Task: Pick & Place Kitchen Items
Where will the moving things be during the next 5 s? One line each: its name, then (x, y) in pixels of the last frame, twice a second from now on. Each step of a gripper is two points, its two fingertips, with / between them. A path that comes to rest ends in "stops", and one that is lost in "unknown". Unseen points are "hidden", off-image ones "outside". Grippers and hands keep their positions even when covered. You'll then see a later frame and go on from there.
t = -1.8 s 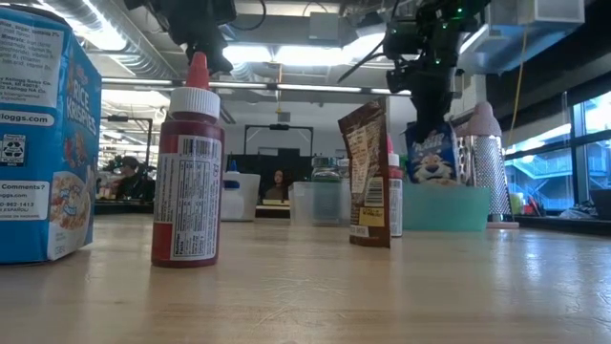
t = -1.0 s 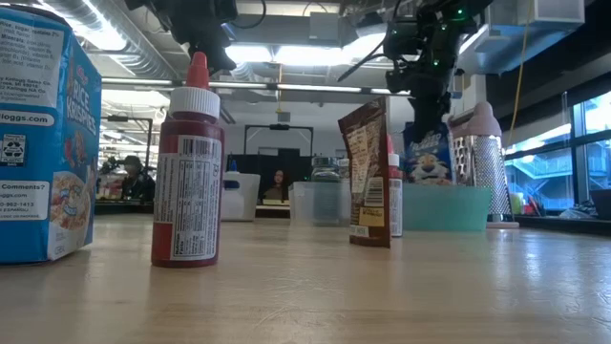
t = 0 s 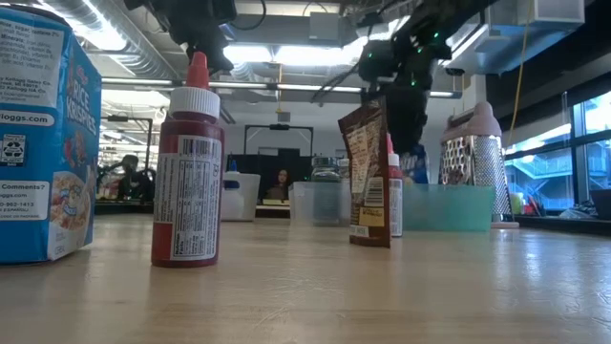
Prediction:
robot's left gripper: (231, 68)/(226, 47) (229, 69)/(224, 47) (225, 71)/(220, 49) (204, 46)/(197, 28) (179, 4)/outside (168, 19)/outside outside outside outside outside outside
robot's right gripper: (390, 165)/(390, 167) (376, 170)/(379, 174) (368, 154)/(372, 157) (351, 93)/(355, 100) (326, 24)/(329, 38) outside outside outside outside outside outside

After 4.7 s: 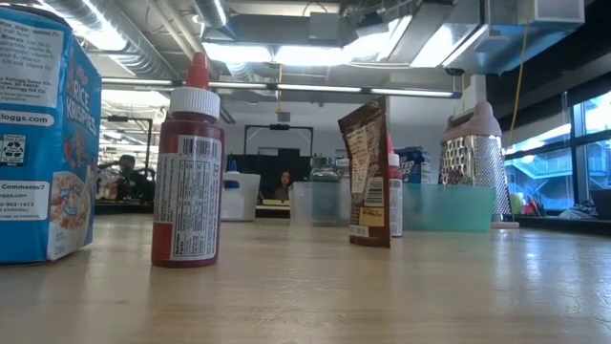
dark red squeeze bottle: (189, 174) (189, 174) (189, 174) (189, 174) (189, 174) (191, 174) (193, 174) (194, 174) (195, 175) (208, 147) (226, 101)
robot's left gripper: outside outside (229, 69)/(203, 18) (218, 87)/(197, 35) (211, 103)/(190, 63) (206, 136)/(181, 104) (221, 136)/(203, 103) (220, 165)/(198, 135) (218, 165)/(202, 144) (219, 163)/(215, 145) (253, 74)/(257, 61)

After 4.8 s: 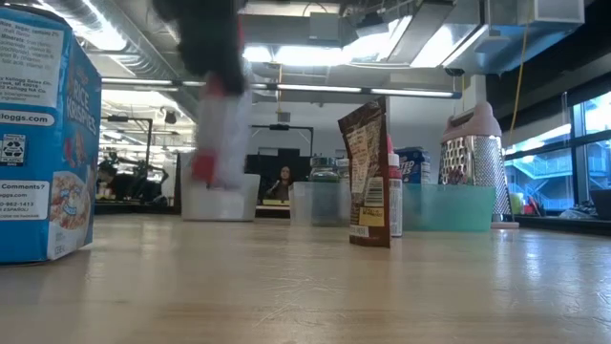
dark red squeeze bottle: (224, 115) (228, 79) (233, 120) (238, 154) (241, 162) (243, 166) (240, 172) (237, 179) (234, 183) stops
robot's left gripper: (239, 110)/(239, 93) (237, 71)/(240, 70) (250, 108)/(254, 109) (248, 150)/(256, 150) (244, 157)/(254, 158) (243, 153)/(253, 154) (243, 160)/(252, 159) (238, 162)/(248, 161) (233, 170)/(244, 170) (233, 179)/(246, 179) (234, 179)/(247, 179)

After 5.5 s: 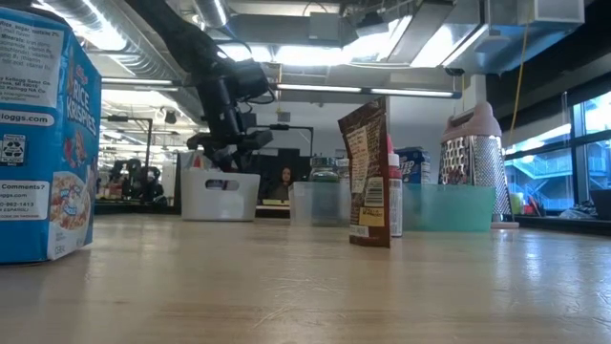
robot's left gripper: (233, 178)/(246, 178) (232, 177)/(246, 178) (237, 178)/(251, 178) (238, 159)/(252, 158) (247, 107)/(258, 102) (249, 94)/(263, 83) (261, 77)/(274, 55) outside outside (331, 37)/(326, 5) (342, 104)/(327, 100)

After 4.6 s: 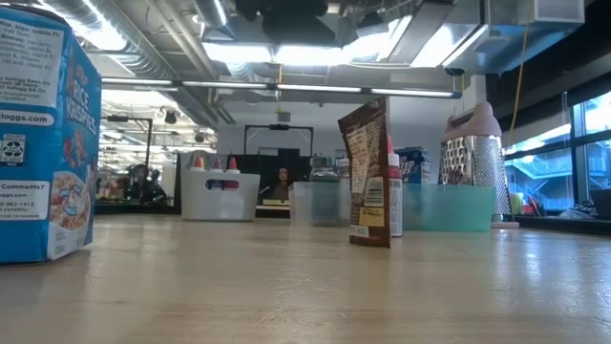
brown snack pouch: (368, 173) (368, 173) (368, 173) (368, 173) (368, 173) (368, 172) (365, 164) (323, 115) (293, 104) (294, 136) (301, 160)
robot's left gripper: (333, 39)/(325, 12) (343, 115)/(328, 118) (357, 108)/(335, 118) (365, 123)/(341, 133) (372, 137)/(351, 145) (368, 155)/(358, 159) (360, 154)/(360, 154) (321, 91)/(321, 91) (282, 84)/(282, 84) (293, 131)/(293, 131) (300, 152)/(300, 152)

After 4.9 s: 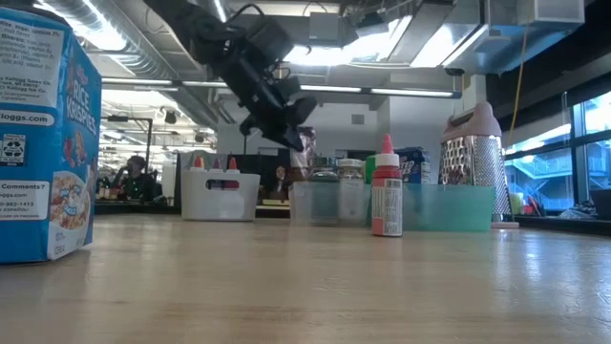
brown snack pouch: (302, 157) (300, 173) (303, 187) (303, 189) stops
robot's left gripper: (301, 150)/(301, 150) (297, 165)/(297, 165) (302, 176)/(302, 176) (304, 175)/(305, 175) (303, 176)/(309, 175) (302, 172)/(312, 170) (280, 142)/(288, 138) (232, 24)/(233, 2) outside outside outside

